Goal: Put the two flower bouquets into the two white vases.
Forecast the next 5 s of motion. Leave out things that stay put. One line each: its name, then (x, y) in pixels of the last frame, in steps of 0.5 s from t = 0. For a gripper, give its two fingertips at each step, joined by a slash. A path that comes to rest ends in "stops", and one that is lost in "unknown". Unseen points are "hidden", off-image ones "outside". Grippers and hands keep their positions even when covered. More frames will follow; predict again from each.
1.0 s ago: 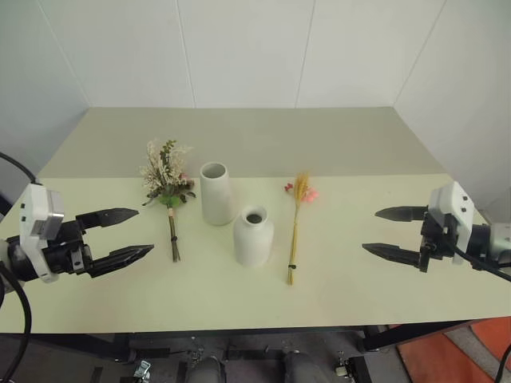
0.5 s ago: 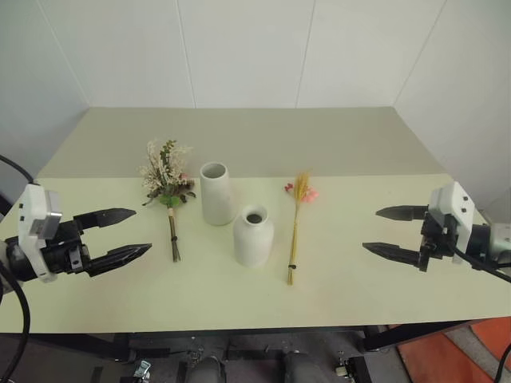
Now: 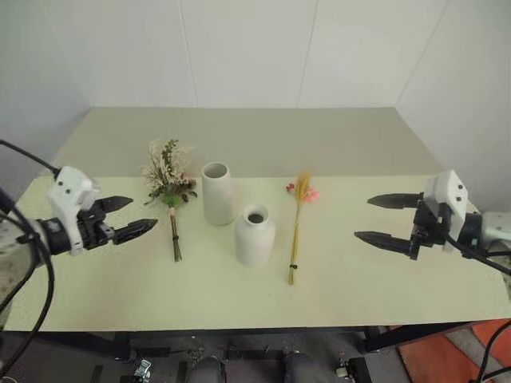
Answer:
rose and greenery bouquet: (168, 187) (168, 187) (171, 187) (145, 157) (176, 34) (222, 53) (231, 69) (240, 101) (236, 123) stops
yellow wheat bouquet with pink flowers: (299, 217) (299, 217) (299, 217) (299, 217) (303, 218) (303, 218) (303, 218) (300, 217) (299, 217) (299, 217) (312, 199)
left gripper: (133, 199)/(158, 220) (171, 214)/(188, 220) (174, 217)/(183, 218) (134, 194)/(141, 195) (180, 71)/(190, 70) (219, 100)/(228, 100) (225, 116)/(235, 118) (201, 142)/(224, 152) (166, 190)/(185, 223) (172, 211)/(179, 254) (166, 210)/(174, 254)
right gripper: (366, 201)/(354, 234) (360, 199)/(347, 231) (356, 197)/(343, 232) (354, 195)/(341, 230) (339, 187)/(325, 219) (342, 191)/(327, 223) (344, 191)/(328, 223) (345, 193)/(328, 225) (333, 199)/(316, 224) (299, 223)/(287, 234) (309, 211)/(305, 216)

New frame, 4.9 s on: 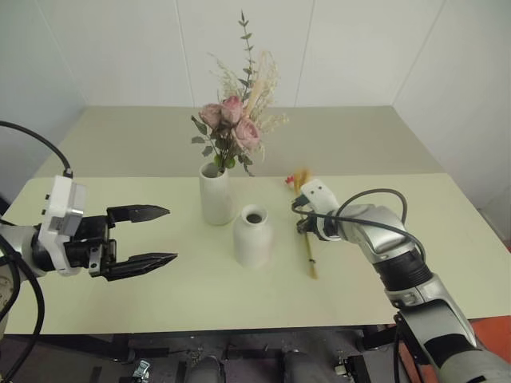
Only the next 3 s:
yellow wheat bouquet with pink flowers: (305, 214) (339, 139) (299, 122) (260, 104) (245, 126) (247, 155) (248, 155)
left gripper: (170, 211)/(178, 255) (152, 203)/(159, 247) (147, 204)/(153, 247) (143, 205)/(147, 247) stops
right gripper: (302, 223)/(297, 227) (335, 164)/(335, 170) (297, 160)/(296, 165) (259, 156)/(257, 161) (282, 171)/(272, 187) (339, 187)/(321, 215) (363, 191)/(345, 220)

